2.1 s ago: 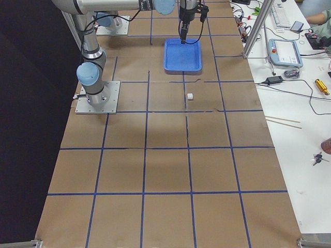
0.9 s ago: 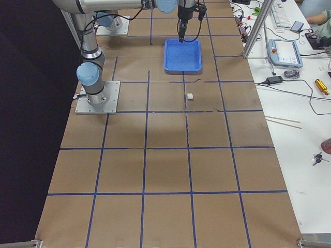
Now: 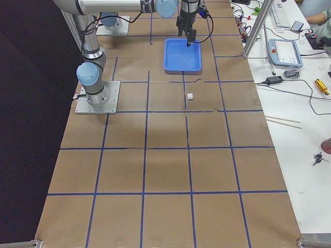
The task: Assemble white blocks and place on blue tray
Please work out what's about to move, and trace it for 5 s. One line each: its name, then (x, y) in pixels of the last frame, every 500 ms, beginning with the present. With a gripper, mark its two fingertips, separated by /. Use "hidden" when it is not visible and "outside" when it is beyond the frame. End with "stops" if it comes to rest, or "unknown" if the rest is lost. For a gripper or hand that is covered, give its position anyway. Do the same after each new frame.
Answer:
white block: hidden hidden hidden (183, 18) (183, 18) (183, 18) (183, 18) (183, 18) (184, 18) (187, 18) (190, 19)
robot's left gripper: outside outside outside (187, 2)/(177, 3) (189, 8)/(179, 9) (188, 13)/(179, 14) (187, 17)/(177, 17) (187, 18)/(178, 18) (185, 19)/(181, 19) (187, 16)/(183, 16) (192, 17)/(188, 17)
robot's right gripper: (181, 36)/(188, 46) (182, 51)/(196, 58) (182, 67)/(199, 70) (186, 75)/(202, 75) (191, 83)/(206, 82) (190, 92)/(204, 91) (187, 95)/(200, 94) (184, 96)/(197, 95) stops

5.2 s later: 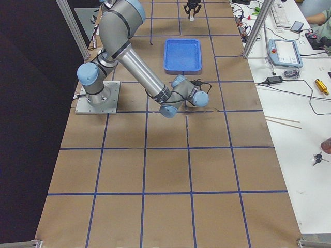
white block: (191, 19) (189, 29) (187, 39) (185, 48) (182, 52) (181, 53) (180, 54) hidden hidden hidden hidden
robot's left gripper: (193, 19)/(189, 20) (193, 30)/(189, 30) (191, 41)/(186, 42) (187, 49)/(182, 49) (184, 53)/(179, 53) (183, 53)/(178, 53) (186, 47)/(175, 47) (185, 28)/(173, 28) (178, 11)/(167, 12) (175, 3)/(165, 6) outside/(167, 3)
robot's right gripper: (184, 96)/(195, 96) (185, 96)/(194, 96) (188, 96)/(193, 96) (190, 92)/(196, 92) (192, 83)/(197, 83) (192, 80)/(197, 80) (191, 80)/(197, 80) (189, 74)/(194, 73) (186, 64)/(191, 63) (182, 58)/(187, 57) (180, 54)/(185, 53)

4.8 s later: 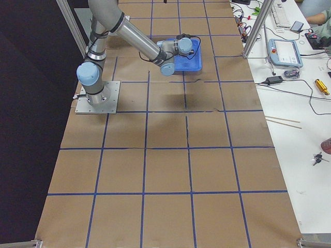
robot's left gripper: outside/(166, 4) outside outside outside outside outside outside outside stops

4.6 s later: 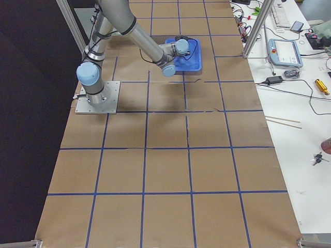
robot's right gripper: (177, 55)/(182, 55) (177, 55)/(182, 55) (175, 54)/(185, 55) (179, 53)/(190, 54) (181, 54)/(193, 57) (182, 55)/(194, 59) (183, 56)/(195, 61) (185, 56)/(195, 65) (185, 55)/(189, 66) (186, 53)/(185, 63) (186, 37)/(184, 47)

